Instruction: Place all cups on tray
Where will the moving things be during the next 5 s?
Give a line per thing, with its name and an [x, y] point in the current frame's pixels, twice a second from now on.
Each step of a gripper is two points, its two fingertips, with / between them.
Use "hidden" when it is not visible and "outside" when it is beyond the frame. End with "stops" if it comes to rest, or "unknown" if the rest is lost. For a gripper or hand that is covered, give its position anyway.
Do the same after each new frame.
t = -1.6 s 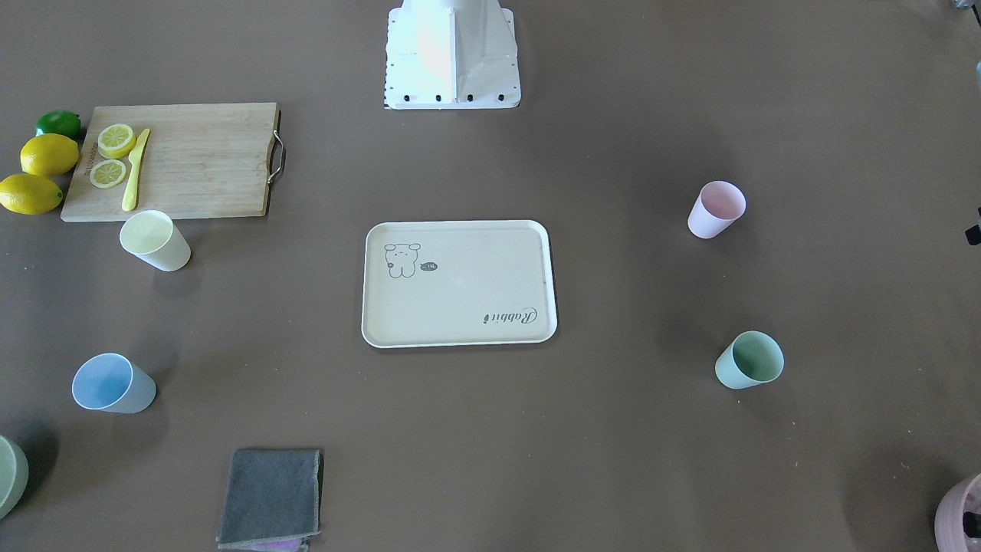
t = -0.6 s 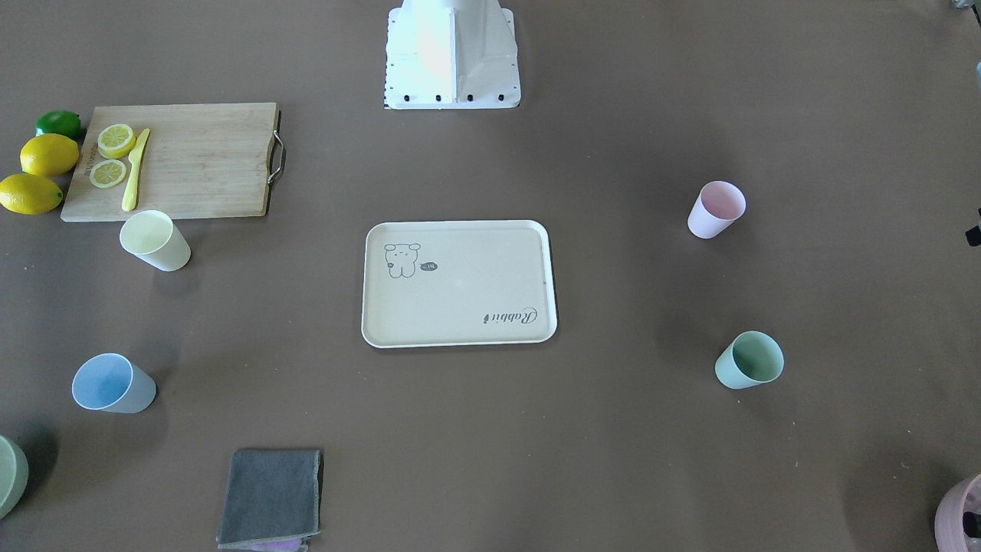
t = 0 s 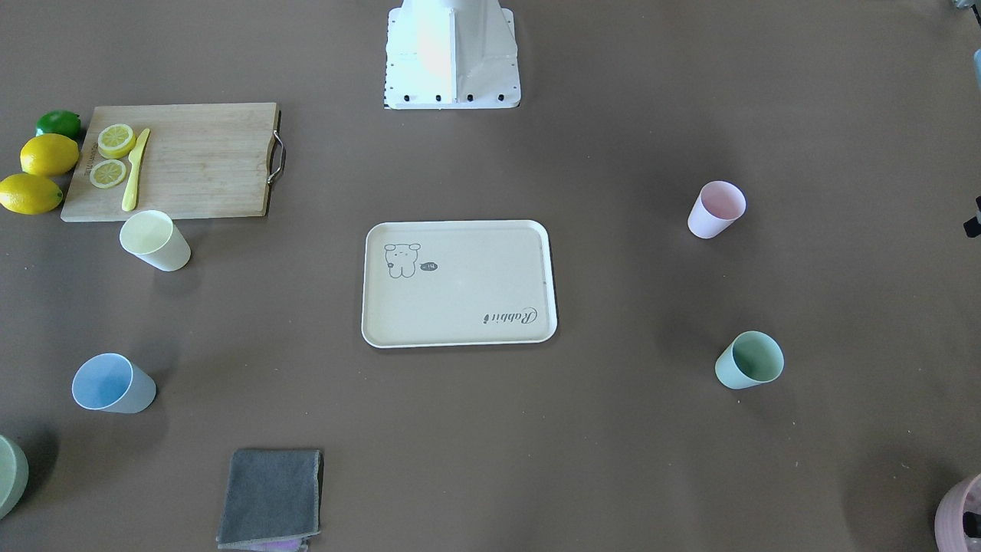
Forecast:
cream cup: [155, 241] [155, 241] [155, 241] [155, 241] [155, 241] [155, 241] [171, 243] [219, 248] [272, 253] [363, 247] [383, 243]
robot's left gripper: outside/[970, 232] outside/[960, 227] outside/[946, 227] [974, 241]/[915, 234] [926, 244]/[870, 238] [921, 245]/[866, 240] [911, 244]/[858, 240] [846, 222]/[804, 221] [802, 195]/[760, 193] [769, 200]/[729, 198] [737, 209]/[724, 209]
robot's right gripper: outside outside outside [54, 253]/outside [111, 234]/[54, 252] [138, 239]/[89, 255] [141, 250]/[114, 260] [157, 257]/[156, 258] [250, 263]/[249, 263] [347, 256]/[345, 257] [365, 250]/[364, 250]

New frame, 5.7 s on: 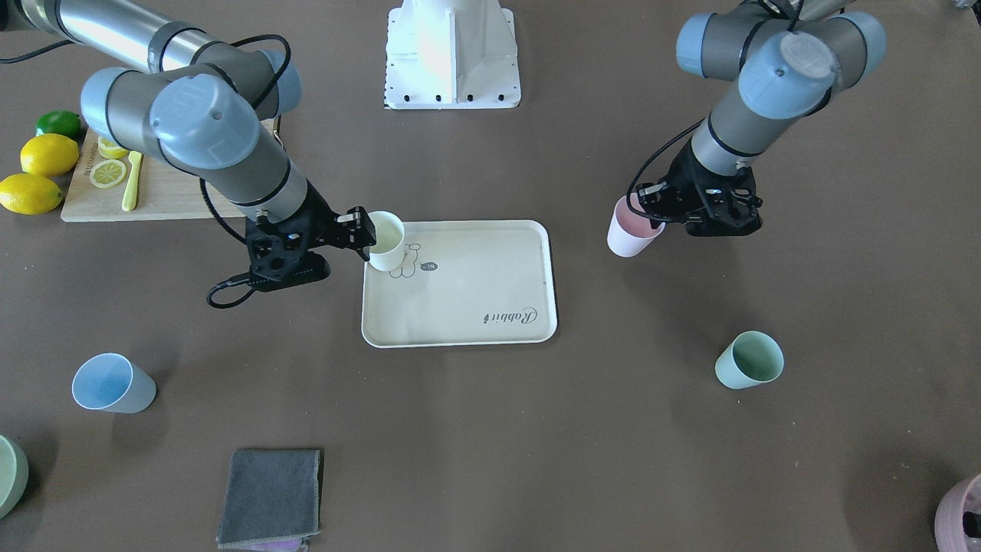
pink cup: [635, 225] [582, 235] [529, 244] [519, 248] stops
blue cup: [113, 383] [113, 383] [113, 383] [113, 383] [152, 376] [217, 365] [278, 346] [335, 315] [388, 286] stops
green cup: [750, 360] [750, 360] [750, 360] [750, 360] [750, 360] [750, 360] [747, 360] [739, 360] [724, 358] [625, 334] [572, 312]
robot's left gripper: [654, 225]/[653, 225] [564, 238]/[563, 238] [537, 243]/[536, 243] [548, 241]/[520, 243] [623, 258]/[566, 261] [795, 307]/[731, 303] [852, 356]/[792, 354] [804, 357]/[751, 355] [749, 360]/[741, 360] [655, 336]/[653, 336] [557, 296]/[555, 296]
robot's right gripper: [362, 259]/[320, 269] [233, 321]/[168, 336] [131, 372]/[65, 386] [105, 377]/[46, 387] [105, 373]/[72, 379] [150, 381]/[148, 382] [281, 342]/[279, 342] [351, 299]/[349, 299] [368, 288]/[366, 288] [378, 295]/[344, 299] [312, 320]/[252, 329]

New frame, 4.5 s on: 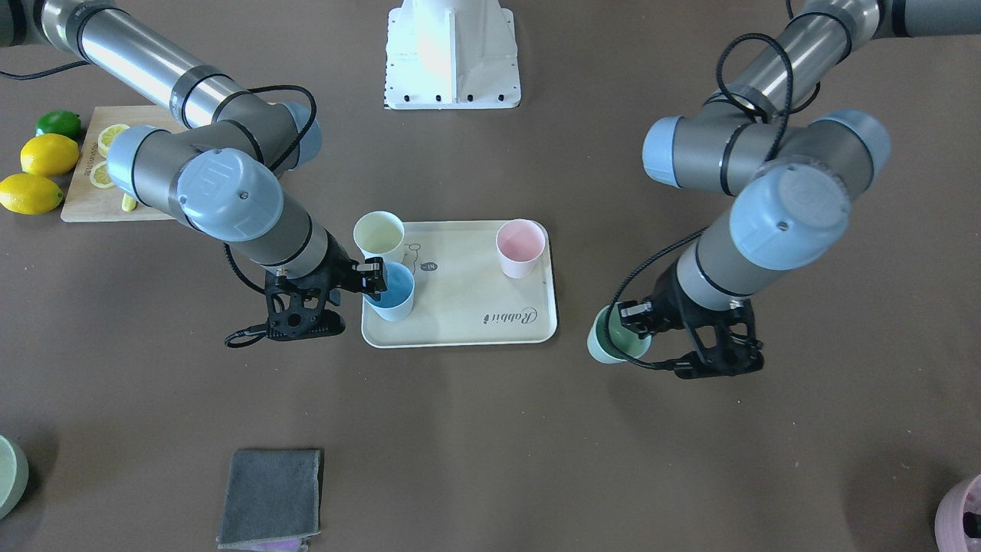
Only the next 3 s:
green cup: [619, 333] [569, 311] [520, 290] stops
robot's left gripper: [647, 333]/[646, 333] [554, 295]/[553, 295] [545, 286]/[528, 287] [622, 297]/[565, 299] [831, 312]/[764, 306] outside/[945, 282] outside/[946, 250]
robot's right gripper: [376, 296]/[341, 300] [305, 322]/[245, 330] [199, 332]/[137, 344] [140, 342]/[75, 354] [48, 355]/outside outside outside

